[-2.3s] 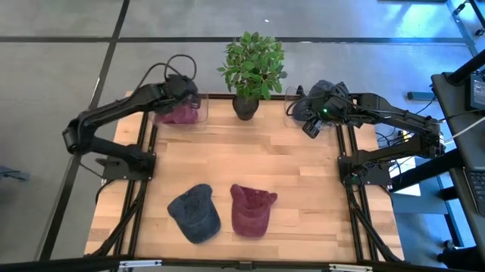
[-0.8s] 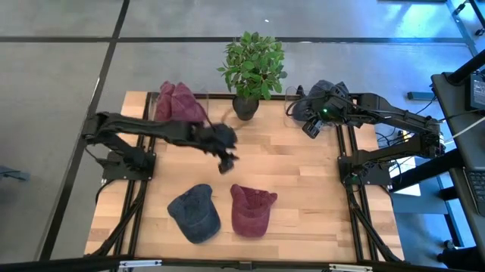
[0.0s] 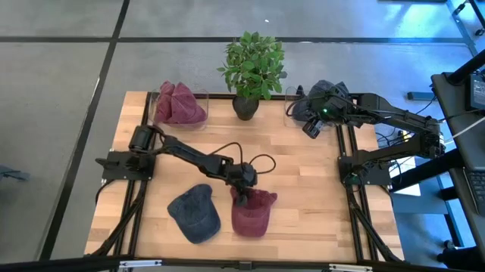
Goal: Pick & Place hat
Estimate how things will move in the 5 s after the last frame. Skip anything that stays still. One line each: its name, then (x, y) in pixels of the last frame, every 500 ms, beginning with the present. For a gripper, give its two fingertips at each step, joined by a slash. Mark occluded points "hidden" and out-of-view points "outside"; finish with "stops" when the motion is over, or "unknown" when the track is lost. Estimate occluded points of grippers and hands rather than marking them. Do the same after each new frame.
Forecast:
maroon baseball cap: (252, 210) (251, 210) (253, 210) (237, 161) (208, 120) (184, 92) (189, 95) (190, 95) (189, 96) (193, 97) (199, 97)
robot's left gripper: (253, 186)/(253, 196) (251, 189)/(251, 194) (251, 191)/(251, 191) (239, 161)/(239, 161) (199, 97)/(199, 97) (192, 87)/(192, 87) (202, 96)/(203, 96) (207, 94)/(208, 95) (202, 101)/(203, 102) (198, 101)/(204, 103) (215, 99)/(222, 104)

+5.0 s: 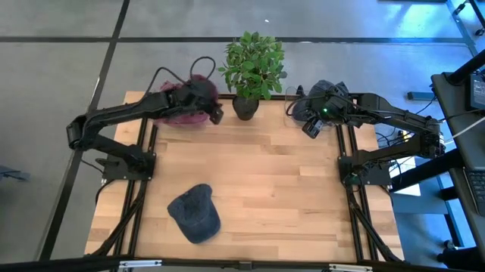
maroon baseball cap: (199, 97) (217, 113) stops
dark blue baseball cap: (195, 214) (195, 214) (195, 214) (195, 214) (195, 214) (195, 214) (194, 212) (217, 198) (238, 175) (256, 150) (259, 149)
robot's left gripper: (215, 99)/(222, 104) (231, 139)/(231, 148) (194, 159)/(196, 167) (193, 175)/(196, 183) (182, 184)/(186, 191) (185, 190)/(188, 198) (189, 190)/(189, 191) (216, 177)/(216, 177) (252, 146)/(252, 146) (257, 131)/(257, 131) (257, 132)/(257, 132)
robot's right gripper: (305, 114)/(311, 106) (305, 114)/(311, 106) (305, 114)/(311, 106) (305, 115)/(311, 106) (305, 115)/(311, 106) (305, 115)/(311, 106) (305, 115)/(311, 106) (305, 115)/(311, 106) (303, 114)/(309, 105) (286, 132)/(287, 122) (267, 143)/(267, 127)

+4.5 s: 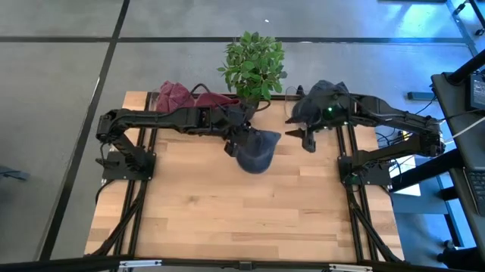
dark blue baseball cap: (256, 150) (259, 149) (263, 149) (266, 148) (292, 113) (306, 99) (304, 103) stops
robot's left gripper: (257, 131)/(257, 131) (257, 132)/(257, 132) (257, 133)/(257, 133) (255, 132)/(255, 133) (237, 113)/(238, 118) (234, 111)/(236, 118) (233, 113)/(234, 119) (223, 123)/(225, 132) (228, 132)/(227, 143) (228, 135)/(225, 145) (225, 132)/(220, 139)
robot's right gripper: (286, 132)/(287, 122) (267, 143)/(267, 127) (261, 145)/(262, 133) (265, 135)/(265, 135) (297, 102)/(298, 102) (311, 82)/(311, 82) (304, 92)/(304, 92) (301, 100)/(304, 99) (296, 102)/(307, 98) stops

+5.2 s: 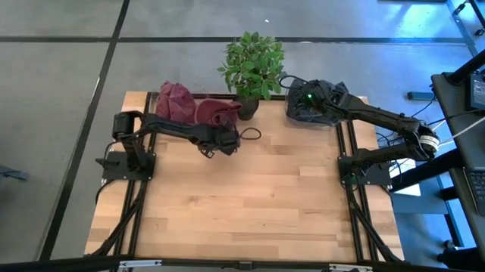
maroon baseball cap: (217, 119) (216, 115) (221, 115) (233, 121) (243, 125) (244, 128) (246, 128) (268, 145) (239, 138) (242, 149) (245, 160)
robot's left gripper: (224, 132)/(220, 137) (222, 136)/(222, 136) (229, 121)/(229, 122) (232, 113)/(232, 113) (233, 125)/(233, 126) (231, 123)/(231, 123) (232, 121)/(231, 122) (226, 111)/(224, 117) (232, 112)/(230, 122) (239, 124)/(237, 132) (239, 129)/(237, 137)
robot's right gripper: (295, 100)/(306, 95) (293, 102)/(304, 97) (293, 100)/(302, 94) (278, 116)/(280, 102) (270, 137)/(267, 121) (268, 143)/(265, 127) (265, 132)/(265, 131) (273, 129)/(273, 129) (259, 133)/(259, 133) (246, 133)/(246, 133) (243, 147)/(243, 147)

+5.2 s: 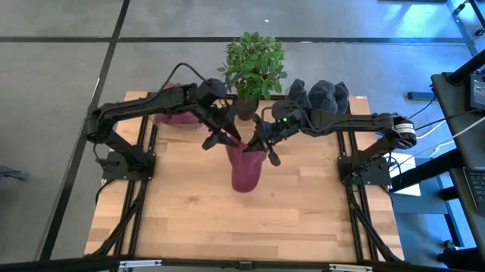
maroon baseball cap: (246, 164) (245, 166) (244, 167) (243, 167) (243, 162) (241, 159) (235, 154) (215, 130) (200, 111) (192, 98) (188, 101)
robot's left gripper: (240, 138)/(237, 145) (242, 142)/(239, 148) (240, 145)/(237, 151) (240, 148)/(233, 156) (239, 150)/(232, 158) (237, 148)/(234, 154) (235, 150)/(235, 150) (221, 129)/(222, 129) (195, 85)/(196, 85) (196, 83)/(197, 83) (188, 89)/(189, 89)
robot's right gripper: (242, 150)/(242, 150) (242, 157)/(242, 157) (242, 157)/(242, 157) (241, 153)/(241, 153) (244, 150)/(244, 150) (242, 147)/(242, 147) (243, 146)/(243, 146) (256, 134)/(255, 123) (270, 123)/(272, 111) (272, 120)/(274, 108) (274, 120)/(275, 108)

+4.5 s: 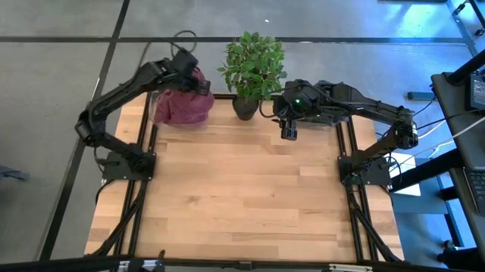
robot's left gripper: (196, 84)/(197, 85) (187, 89)/(188, 89) (182, 88)/(183, 88) (187, 86)/(188, 86) (195, 93)/(196, 93) (203, 96)/(205, 96) (193, 92)/(199, 93) (174, 87)/(182, 90) (196, 104)/(200, 110) (198, 123)/(199, 130) (192, 125)/(193, 131)
robot's right gripper: (272, 120)/(274, 108) (274, 120)/(275, 108) (273, 126)/(273, 114) (274, 127)/(273, 114) (274, 127)/(273, 115) (276, 128)/(275, 116) (277, 126)/(278, 114) (284, 125)/(285, 113) (295, 130)/(297, 118) (294, 142)/(294, 132) (301, 144)/(301, 134)

